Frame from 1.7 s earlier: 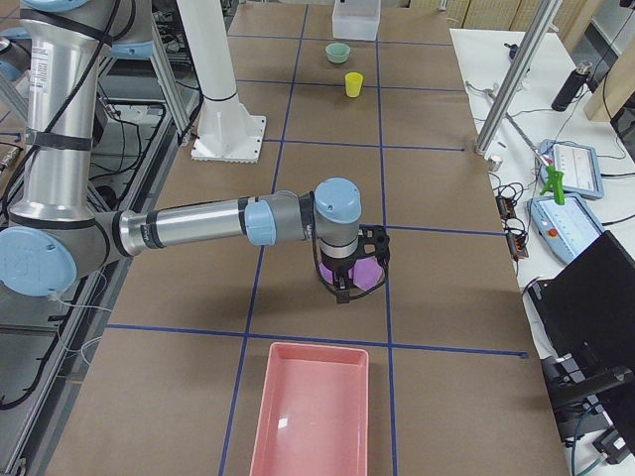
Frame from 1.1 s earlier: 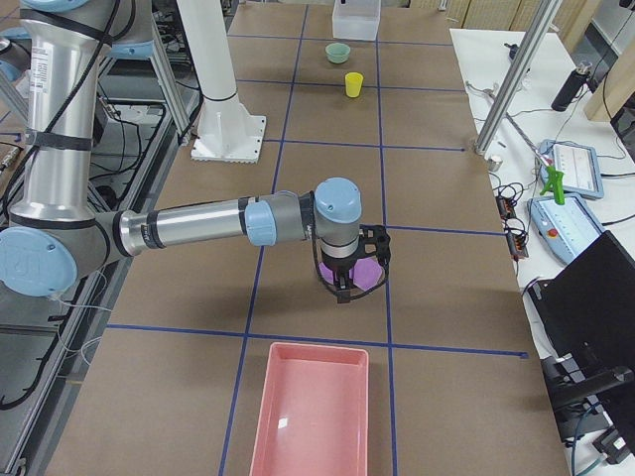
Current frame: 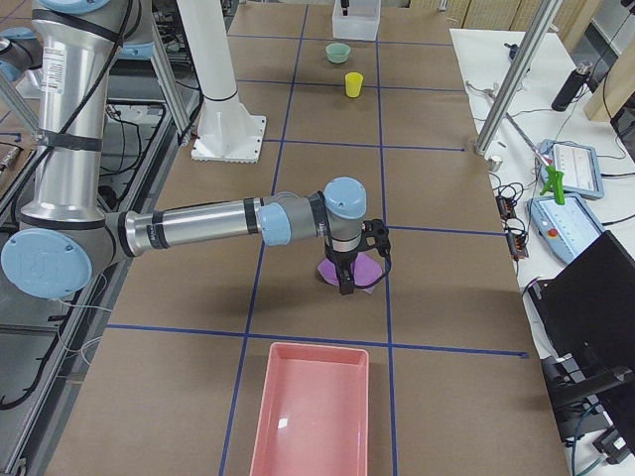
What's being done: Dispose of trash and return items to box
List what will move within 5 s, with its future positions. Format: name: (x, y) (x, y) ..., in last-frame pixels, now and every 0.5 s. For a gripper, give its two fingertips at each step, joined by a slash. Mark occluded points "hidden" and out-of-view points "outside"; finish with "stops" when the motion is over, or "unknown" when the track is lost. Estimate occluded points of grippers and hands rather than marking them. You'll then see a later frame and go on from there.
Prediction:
pale green bowl: (337, 53) (337, 53) (337, 53) (338, 52) (339, 46) (340, 41) (349, 19) (356, 5) (356, 7) (357, 8) (357, 14)
robot's left gripper: (346, 12)/(344, 20) (341, 38)/(340, 47) (337, 53)/(337, 63) (339, 61)/(339, 70) (338, 66)/(338, 68) (339, 49)/(339, 49) (354, 14)/(354, 14) (357, 3)/(357, 3) (356, 9)/(356, 9) stops
robot's right gripper: (336, 261)/(344, 291) (339, 258)/(347, 288) (339, 259)/(347, 288) (339, 258)/(347, 288) (339, 259)/(347, 289) (342, 258)/(350, 288) (345, 255)/(353, 284) (348, 245)/(354, 273) (347, 248)/(351, 274) (352, 245)/(354, 270) (355, 239)/(356, 263)

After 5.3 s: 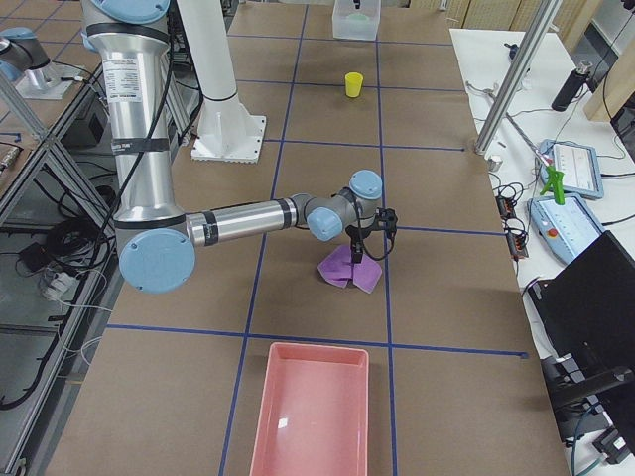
purple cloth: (350, 270) (352, 265) (354, 260) (353, 274) (349, 310) (343, 346) (329, 377) (314, 408) (310, 417) stops
yellow cup: (353, 84) (353, 84) (353, 84) (353, 84) (353, 84) (353, 84) (353, 84) (353, 84) (355, 67) (358, 40) (361, 14)
robot's left gripper: (357, 10)/(357, 14) (361, 11)/(362, 18) (363, 24)/(365, 30) (363, 45)/(367, 51) (359, 55)/(365, 63) (356, 63)/(362, 71) (353, 68)/(358, 77) (348, 77)/(352, 86) (347, 83)/(348, 84) (360, 51)/(360, 52) (359, 14)/(359, 14)
robot's right gripper: (354, 240)/(354, 263) (352, 250)/(352, 255) (353, 251)/(353, 251) (363, 243)/(362, 244) (364, 283)/(364, 284) (343, 339)/(343, 340) (317, 384)/(318, 388) (311, 374)/(316, 406) (316, 356)/(323, 400) (346, 313)/(352, 350) (358, 268)/(362, 301)

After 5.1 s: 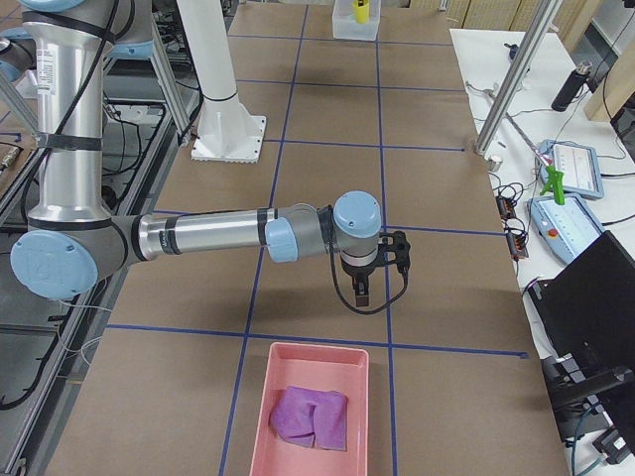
yellow cup: (361, 11) (356, 7) (351, 4) stops
robot's left gripper: (359, 10)/(359, 10) outside (349, 1)/(349, 1) (347, 4)/(347, 4) (348, 5)/(348, 6) (348, 6)/(348, 6) (352, 1)/(350, 6) outside outside outside outside/(366, 4)
robot's right gripper: (358, 265)/(362, 298) (357, 255)/(360, 287) (356, 253)/(359, 284) (356, 255)/(358, 286) (356, 254)/(359, 285) (356, 254)/(359, 285) (356, 254)/(359, 285) (356, 253)/(359, 283) (357, 248)/(359, 278) stops

